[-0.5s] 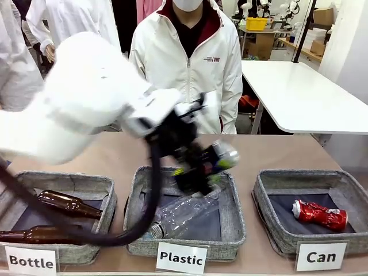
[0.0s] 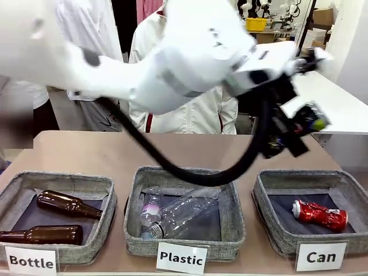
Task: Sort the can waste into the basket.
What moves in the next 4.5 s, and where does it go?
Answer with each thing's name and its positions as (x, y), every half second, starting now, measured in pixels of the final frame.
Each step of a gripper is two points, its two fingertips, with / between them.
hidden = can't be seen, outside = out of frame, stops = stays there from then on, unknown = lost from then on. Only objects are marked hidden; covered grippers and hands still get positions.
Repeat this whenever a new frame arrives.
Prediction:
black and yellow-green can: (294, 131) (306, 144) (318, 158) (317, 189) (312, 224) stops
robot's left gripper: (308, 152)/(308, 152) (324, 190)/(324, 190) (334, 195)/(331, 177) (333, 193)/(329, 172) (333, 186)/(329, 165) (301, 152)/(294, 139) (225, 123)/(216, 121) (128, 127)/(124, 133) (49, 135)/(54, 146) (60, 136)/(64, 147)
robot's right gripper: outside outside outside outside outside outside (334, 139)/(335, 115) (265, 134)/(263, 108) stops

